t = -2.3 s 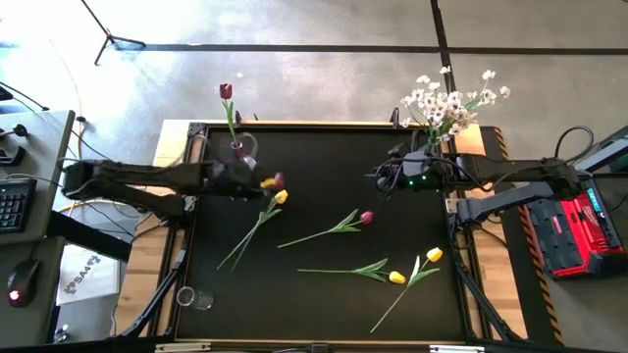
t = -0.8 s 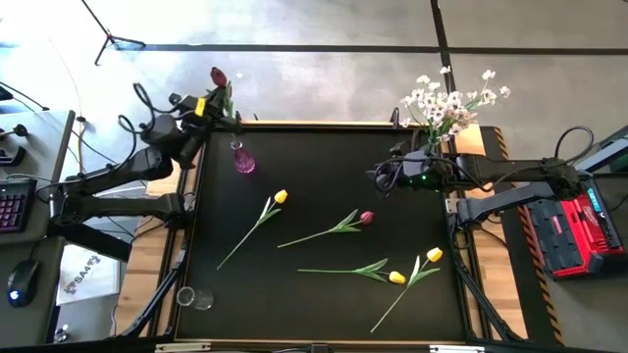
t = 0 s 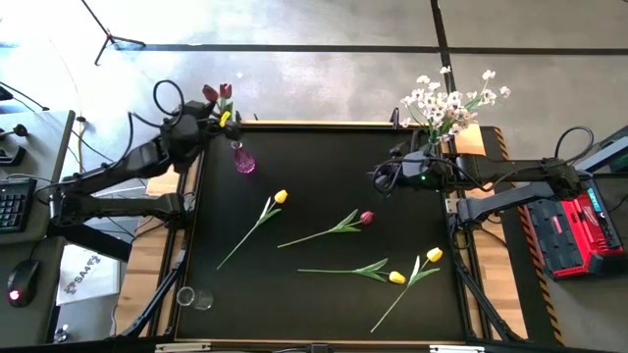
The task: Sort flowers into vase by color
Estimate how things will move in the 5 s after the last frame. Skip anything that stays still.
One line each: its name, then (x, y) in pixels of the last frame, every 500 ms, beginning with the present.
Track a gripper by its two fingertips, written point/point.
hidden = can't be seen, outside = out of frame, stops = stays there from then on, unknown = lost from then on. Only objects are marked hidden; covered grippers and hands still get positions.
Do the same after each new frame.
dark red tulip: (335, 227) (335, 227) (335, 227) (335, 227) (335, 227) (335, 227) (333, 226) (324, 189) (309, 129) (282, 109) (252, 98)
left gripper: (225, 117)/(228, 121) (226, 122)/(229, 126) (235, 115)/(243, 124) (258, 131)/(268, 144) (286, 171)/(294, 183) (314, 210)/(320, 222) (326, 227)/(329, 234) (319, 193)/(321, 197) (305, 135)/(307, 139) (281, 116)/(283, 120) (254, 107)/(257, 111)
right gripper: (382, 177)/(382, 191) (382, 179)/(382, 193) (384, 184)/(384, 197) (386, 188)/(386, 201) (387, 190)/(387, 203) (389, 192)/(389, 205) (390, 193)/(390, 206) (390, 190)/(390, 203) (391, 185)/(391, 199) stops

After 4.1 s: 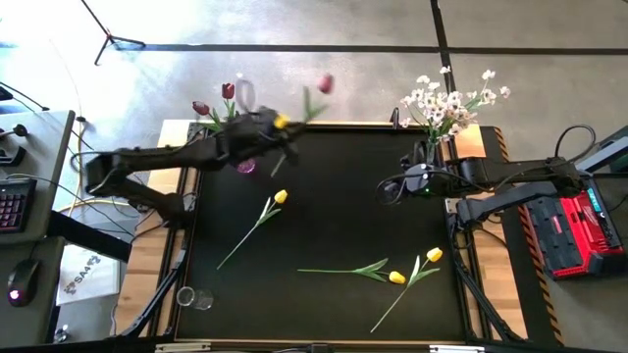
dark red tulip: (306, 117) (276, 107) (246, 96) (226, 94) (221, 104) (220, 105) (221, 103) (224, 101) (228, 99) (227, 110) (226, 123)
left gripper: (302, 124)/(304, 127) (275, 114)/(278, 118) (249, 105)/(252, 109) (230, 104)/(234, 106) (223, 113)/(227, 115) (222, 113)/(226, 115) (223, 110)/(227, 112) (226, 110)/(231, 112) (230, 110)/(235, 112) (219, 117)/(237, 122) (213, 132)/(234, 139)

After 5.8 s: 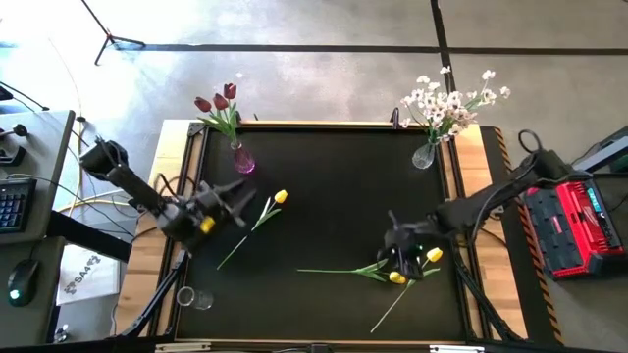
yellow tulip: (361, 273) (361, 274) (360, 274) (350, 270) (331, 258) (334, 263) (331, 263) (327, 256) (332, 255) (339, 246) (329, 211)
left gripper: (245, 180)/(256, 191) (277, 218)/(281, 231) (308, 254)/(307, 268) (310, 260)/(309, 265) (320, 257)/(320, 262) (325, 258)/(325, 267) (328, 255)/(328, 267) (328, 251)/(328, 261) (329, 250)/(329, 257) (330, 244)/(330, 249) (318, 214)/(317, 218)
right gripper: (379, 254)/(382, 270) (380, 263)/(382, 273) (381, 271)/(382, 276) (374, 270)/(375, 275) (359, 257)/(359, 262) (363, 259)/(363, 264) (361, 257)/(361, 262) (356, 250)/(356, 256) (358, 246)/(358, 257) (360, 236)/(360, 252) (385, 193)/(383, 204)

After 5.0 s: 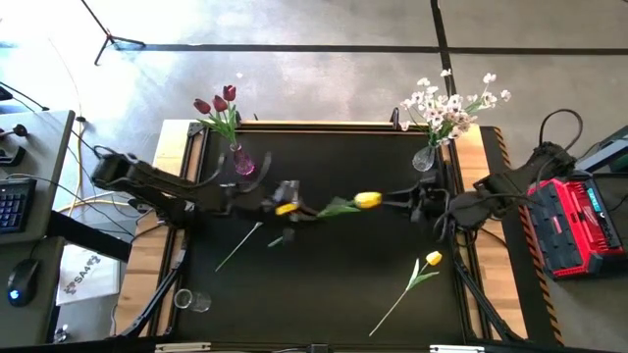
yellow tulip: (329, 211) (274, 214) (257, 208) (275, 206) (290, 217) (299, 217) (300, 219) (303, 221) (309, 227) (304, 222) (296, 222)
left gripper: (318, 214)/(317, 218) (268, 216)/(267, 220) (255, 212)/(254, 216) (272, 214)/(271, 218) (286, 224)/(285, 228) (294, 224)/(293, 228) (297, 225)/(295, 230) (298, 224)/(297, 233) (303, 223)/(301, 237) (301, 228)/(300, 233) (293, 225)/(292, 229)
right gripper: (385, 193)/(383, 204) (379, 199)/(375, 209) (366, 206)/(362, 216) (322, 227)/(320, 239) (312, 223)/(312, 236) (306, 210)/(306, 223) (305, 208)/(305, 215) (303, 212)/(304, 216) (302, 216)/(303, 220) (300, 211)/(301, 215) (301, 206)/(303, 214)

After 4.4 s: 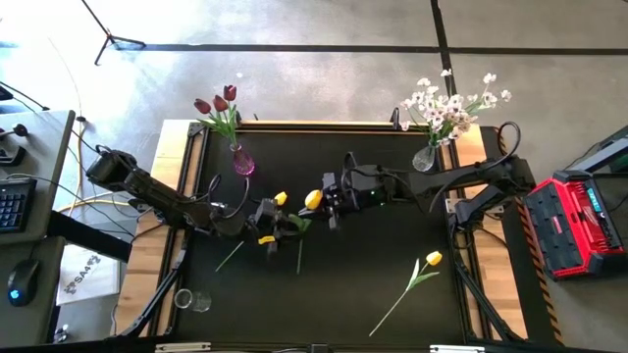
yellow tulip: (305, 223) (298, 222) (278, 232) (214, 257) (179, 261) (177, 266) (183, 274) (190, 281) stops
left gripper: (302, 228)/(301, 233) (295, 226)/(294, 230) (275, 233)/(274, 237) (211, 258)/(209, 262) (178, 261)/(174, 264) (175, 264)/(167, 269) (180, 269)/(166, 278) (184, 274)/(165, 287) (204, 216)/(196, 231) (233, 214)/(229, 229) (250, 218)/(253, 230)
right gripper: (299, 212)/(300, 216) (301, 207)/(302, 214) (307, 198)/(307, 209) (320, 195)/(316, 206) (331, 205)/(323, 215) (336, 210)/(327, 220) (336, 210)/(327, 220) (336, 211)/(328, 221) (341, 208)/(332, 217) stops

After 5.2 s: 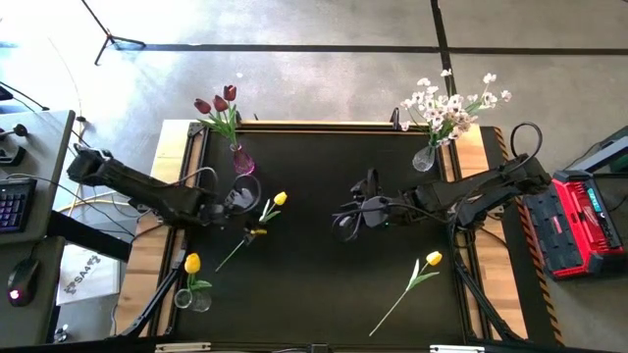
yellow tulip: (259, 222) (259, 222) (256, 222) (237, 208) (219, 195) (177, 230) (172, 282) (183, 295) (187, 297) (192, 300) (149, 309)
left gripper: (255, 218)/(262, 229) (258, 218)/(265, 227) (260, 219)/(263, 223) (238, 209)/(238, 213) (216, 199)/(214, 203) (177, 236)/(173, 239) (171, 276)/(166, 277) (179, 289)/(174, 292) (184, 291)/(177, 295) (189, 290)/(176, 299) (198, 265)/(179, 276)
right gripper: (341, 206)/(333, 215) (346, 208)/(339, 218) (346, 209)/(339, 219) (347, 208)/(340, 218) (347, 208)/(341, 218) (347, 208)/(341, 218) (344, 224)/(339, 234) (344, 229)/(341, 242) (340, 233)/(343, 247) (339, 238)/(346, 254) (344, 241)/(349, 257)

